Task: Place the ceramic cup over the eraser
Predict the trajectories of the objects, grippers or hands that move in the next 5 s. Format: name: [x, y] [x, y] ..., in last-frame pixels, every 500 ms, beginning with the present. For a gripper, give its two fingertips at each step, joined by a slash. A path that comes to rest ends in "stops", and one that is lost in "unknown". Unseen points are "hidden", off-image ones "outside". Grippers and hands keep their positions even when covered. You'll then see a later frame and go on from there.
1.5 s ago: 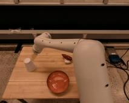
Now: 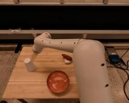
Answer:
white ceramic cup: [30, 65] [30, 65] [30, 65] [30, 65] [30, 65] [30, 65] [30, 65] [30, 65] [29, 64] [32, 61] [38, 59]
robot's right gripper: [35, 49]/[32, 61] [35, 49]/[32, 61] [33, 50]/[31, 61] [27, 54]/[26, 65] [27, 56]/[27, 67] [28, 56]/[28, 67] [28, 57]/[28, 68] [29, 61]/[29, 66] [28, 62]/[28, 63] [25, 57]/[25, 58] [30, 55]/[30, 55]

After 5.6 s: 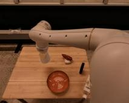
white ceramic cup: [44, 57] [54, 59] [64, 61] [74, 64] [79, 63] [82, 62] [82, 61] [83, 63] [82, 65] [81, 67] [80, 70]
robot's right gripper: [44, 55]/[44, 56] [56, 55]/[56, 56] [68, 58]/[68, 58] [76, 61]/[75, 62] [82, 62]/[82, 63] [83, 58]/[83, 59] [82, 57]/[81, 58] [84, 60]/[84, 61] [83, 61]/[83, 62] [81, 64]/[81, 65] [82, 64]/[78, 71]

